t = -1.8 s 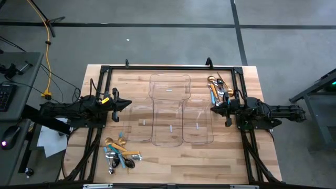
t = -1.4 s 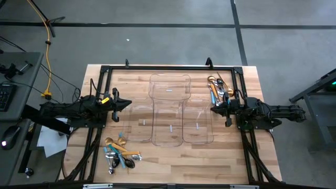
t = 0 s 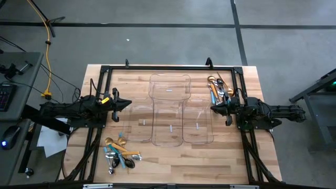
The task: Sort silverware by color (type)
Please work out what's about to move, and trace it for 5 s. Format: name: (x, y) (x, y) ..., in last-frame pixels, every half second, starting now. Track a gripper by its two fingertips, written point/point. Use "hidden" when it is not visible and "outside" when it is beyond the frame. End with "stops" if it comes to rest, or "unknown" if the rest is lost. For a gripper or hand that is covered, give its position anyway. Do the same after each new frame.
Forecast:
wooden-handled silver spoon: (216, 97) (216, 97) (216, 97) (216, 97) (216, 97) (216, 97) (217, 97) (217, 97) (217, 97) (218, 96) (210, 91)
robot's left gripper: (132, 102)/(132, 102) (131, 98)/(131, 99) (128, 96)/(128, 96) stops
robot's right gripper: (211, 108)/(211, 108) (218, 92)/(218, 91) (217, 80)/(222, 78) (211, 82)/(217, 81) (211, 90)/(216, 89) (212, 91)/(217, 90) (212, 92)/(214, 91) (214, 92)/(216, 91) (214, 93)/(216, 92) (214, 91)/(215, 91) (213, 85)/(214, 84)

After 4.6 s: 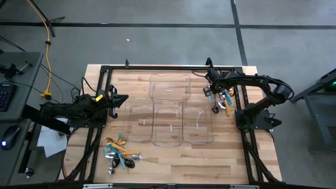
wooden-handled silver spoon: (218, 96) (208, 90) (198, 84) (186, 88) (173, 97) (170, 103) (167, 105) (164, 106) (163, 107) (153, 103) (144, 100)
robot's left gripper: (129, 96)/(129, 96) (129, 96)/(129, 96) (127, 90)/(127, 91) (130, 91)/(130, 93) (144, 97)/(145, 102) (161, 101)/(161, 107) (166, 104)/(166, 110) (166, 105)/(166, 111) (166, 106)/(166, 107) (156, 100)/(156, 101) (146, 99)/(146, 100)
robot's right gripper: (214, 90)/(215, 90) (212, 82)/(213, 82) (194, 77)/(195, 76) (185, 82)/(185, 81) (170, 93)/(171, 92) (169, 99)/(169, 98) (167, 102)/(167, 100) (161, 103)/(161, 102) (161, 104)/(161, 102) (166, 101)/(168, 95) (178, 98)/(180, 91)

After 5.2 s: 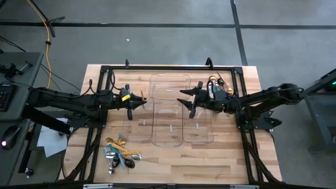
wooden-handled silver spoon: (143, 99) (143, 100) (142, 103) (137, 113) (138, 122) (138, 124) (140, 123) stops
robot's left gripper: (146, 100)/(146, 101) (146, 100)/(146, 101) (146, 101)/(146, 102) (139, 115)/(139, 116) (139, 121)/(139, 122) (138, 121)/(139, 121) (139, 120)/(141, 122) (141, 118)/(143, 120) (144, 111)/(144, 115) (146, 105)/(146, 110) (145, 108)/(144, 113)

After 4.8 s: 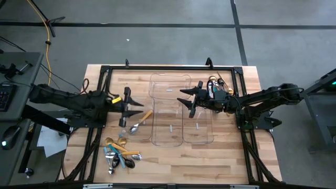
wooden-handled silver spoon: (122, 154) (122, 154) (122, 154) (122, 154) (122, 154) (121, 153) (121, 152) (119, 152) (124, 143) (138, 124) (152, 104)
robot's left gripper: (144, 107)/(144, 112) (145, 108)/(144, 112) (137, 140)/(135, 145) (126, 152)/(126, 156) (121, 152)/(121, 156) (121, 149)/(121, 153) (122, 149)/(122, 154) (121, 151)/(121, 152) (116, 152)/(116, 153) (139, 135)/(139, 136) (156, 103)/(156, 104)

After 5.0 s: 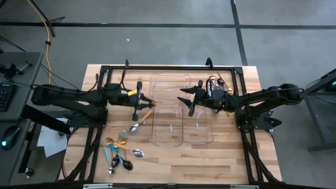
wooden-handled silver spoon: (152, 104) (149, 103) (148, 102) (146, 102) (140, 109) (138, 116) stops
robot's left gripper: (156, 103)/(156, 104) (152, 105)/(151, 106) (152, 102)/(152, 103) (152, 102)/(152, 103) (141, 110)/(141, 110) (137, 118)/(138, 118) (138, 119)/(139, 120) (138, 119)/(139, 121) (145, 107)/(146, 111) (157, 96)/(157, 102) (155, 98)/(154, 104)
robot's right gripper: (178, 97)/(180, 90) (177, 103)/(178, 95) stops

